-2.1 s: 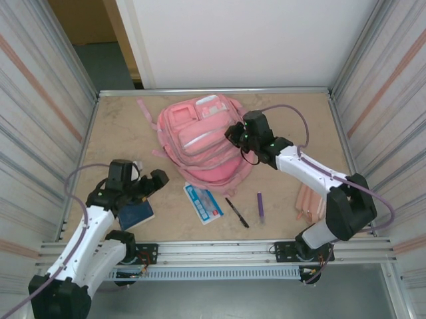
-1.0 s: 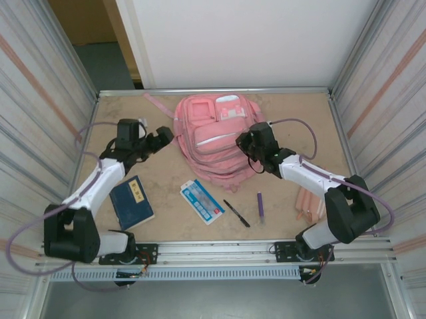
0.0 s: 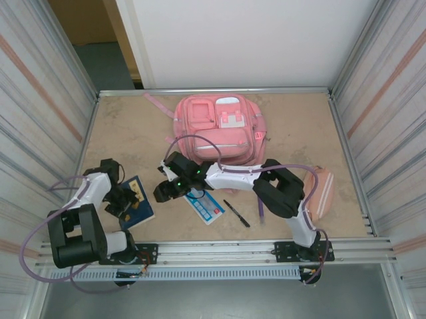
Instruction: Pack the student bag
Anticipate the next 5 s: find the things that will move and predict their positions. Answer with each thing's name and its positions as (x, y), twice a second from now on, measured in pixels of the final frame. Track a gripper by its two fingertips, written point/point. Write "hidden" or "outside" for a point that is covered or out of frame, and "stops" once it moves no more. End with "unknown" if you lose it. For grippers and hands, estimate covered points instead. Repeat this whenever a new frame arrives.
dark blue book: (131, 203) (139, 201) (140, 201) (143, 199) (149, 197) (158, 195) (165, 194) (165, 194) (164, 191) (163, 178) (168, 152)
robot's left gripper: (130, 216)/(136, 207) (150, 207)/(156, 201) (163, 204)/(168, 199) (132, 196)/(140, 190) (159, 193)/(167, 188) (129, 197)/(147, 181) (145, 199)/(159, 185) (147, 198)/(159, 185) (154, 189)/(163, 178) (158, 180)/(160, 178) (165, 144)/(165, 143)
robot's right gripper: (155, 198)/(165, 195) (161, 193)/(169, 191) (176, 182)/(184, 181) (175, 179)/(184, 178) (177, 183)/(187, 180) (169, 180)/(177, 177) (172, 184)/(173, 183) (172, 184)/(172, 184) (173, 181)/(173, 181) (172, 184)/(176, 183) (197, 159)/(208, 156)

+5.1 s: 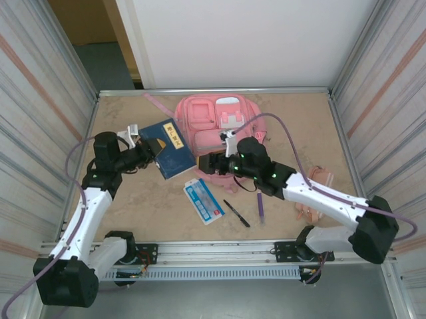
dark blue book: (168, 148) (181, 134) (187, 138) (237, 119) (265, 133) (269, 137) (270, 140) (270, 141) (232, 173) (234, 156) (234, 142)
robot's left gripper: (164, 145)/(165, 143) (178, 130)/(179, 129) (182, 134)/(182, 133) (188, 155)/(196, 141) (196, 152)/(206, 145) (198, 154)/(212, 148) (200, 156)/(211, 151) (205, 141)/(205, 141) (201, 122)/(201, 122) (202, 121)/(202, 121) (189, 132)/(202, 124)
robot's right gripper: (197, 159)/(208, 156) (202, 153)/(211, 161) (197, 146)/(198, 149) (238, 130)/(238, 130) (274, 142)/(275, 143) (275, 146)/(276, 147) (276, 151)/(276, 151) (275, 152)/(277, 153) (243, 176)/(244, 176) (241, 164)/(241, 165) (242, 146)/(242, 147)

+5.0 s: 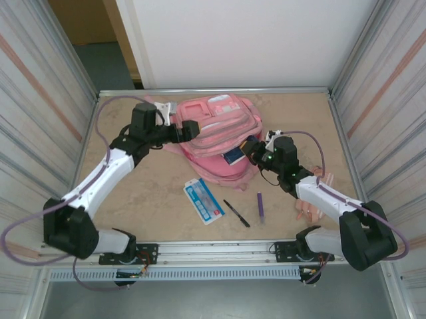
pink backpack: (218, 138) (216, 136) (218, 133) (219, 136) (224, 144) (226, 142) (223, 142) (220, 138) (220, 139) (218, 140) (215, 138)
dark blue book: (234, 141) (228, 136) (227, 140) (230, 152) (219, 138) (210, 132) (212, 133) (209, 134) (213, 134) stops
robot's left gripper: (183, 128)/(200, 127) (193, 139)/(208, 157) (195, 129)/(196, 130) (193, 122)/(194, 122) (198, 124)/(198, 125) (204, 134)/(205, 134) (200, 133)/(200, 133) (197, 131)/(197, 132) (195, 133)/(196, 133) (193, 133)/(194, 133) (189, 133)/(189, 134)
robot's right gripper: (240, 146)/(241, 147) (235, 140)/(235, 141) (233, 141)/(233, 142) (238, 154)/(239, 155) (228, 143)/(229, 145) (217, 132)/(219, 138) (218, 137)/(219, 138) (214, 135)/(215, 138) (226, 135)/(228, 140) (234, 140)/(238, 146) (239, 147)/(246, 152)

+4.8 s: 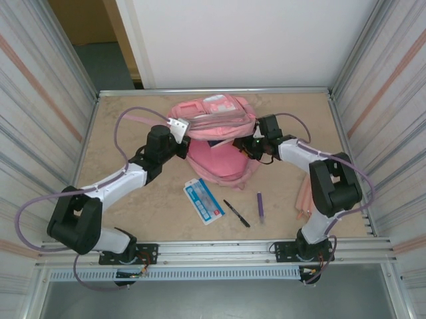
pink backpack: (215, 139) (215, 138) (214, 137) (214, 137) (211, 137) (202, 134) (199, 132) (202, 137) (203, 140) stops
robot's left gripper: (189, 133)/(190, 133) (188, 139)/(195, 142) (176, 148)/(187, 151) (167, 145)/(176, 138) (176, 141)/(177, 140) (175, 145)/(175, 145) (178, 155)/(178, 155) (181, 163)/(181, 163) (182, 167)/(182, 167) stops
robot's right gripper: (234, 145)/(240, 150) (246, 154)/(254, 158) (249, 158)/(258, 160) (234, 167)/(245, 168) (232, 170)/(243, 171) (236, 155)/(244, 156) (239, 128)/(248, 129) (205, 190)/(211, 181) (187, 186)/(194, 177) (179, 177)/(186, 170) (182, 175)/(183, 175)

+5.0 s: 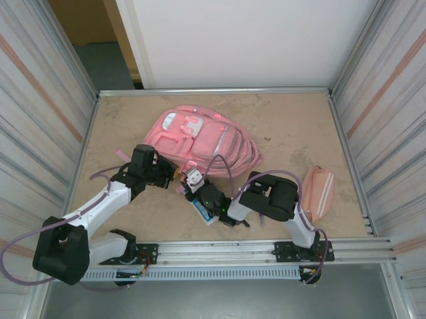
pink backpack: (202, 141) (203, 142) (204, 142) (204, 142) (201, 142) (197, 139) (194, 137) (193, 138) (191, 138) (191, 138) (196, 135)
robot's left gripper: (181, 168)/(181, 168) (180, 171)/(180, 171) (183, 171)/(183, 171) (184, 170)/(184, 170) (181, 171)/(181, 170) (167, 167)/(167, 167) (163, 150)/(163, 149) (157, 163)/(161, 152) (166, 180)/(171, 169) (166, 171)/(166, 170) (159, 151)/(160, 150)
robot's right gripper: (182, 175)/(182, 175) (184, 181)/(191, 176) (180, 183)/(188, 178) (184, 176)/(185, 176) (187, 180)/(188, 180) (204, 182)/(204, 182) (212, 179)/(212, 179) (184, 181)/(184, 180) (170, 185)/(171, 184) (184, 185)/(185, 184) (203, 172)/(204, 171)

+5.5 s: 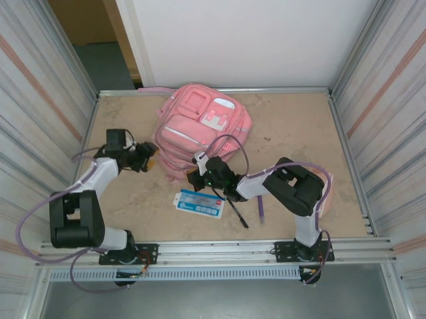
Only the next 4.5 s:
pink backpack: (202, 131) (202, 131) (200, 130) (197, 128) (194, 128) (193, 129) (192, 130) (192, 132) (194, 134) (194, 134)
robot's left gripper: (155, 160)/(160, 150) (168, 160)/(172, 154) (169, 155)/(169, 154) (152, 142)/(152, 142) (152, 153)/(158, 142) (168, 166)/(174, 158) (167, 159)/(167, 159) (169, 158)/(169, 158) (157, 154)/(163, 147) (163, 149)/(169, 142)
robot's right gripper: (186, 174)/(186, 174) (185, 176)/(185, 176) (205, 169)/(205, 169) (225, 164)/(225, 164) (211, 167)/(211, 167) (200, 171)/(200, 171) (201, 175)/(201, 175) (212, 171)/(212, 171) (221, 168)/(226, 162) (222, 165)/(239, 150)

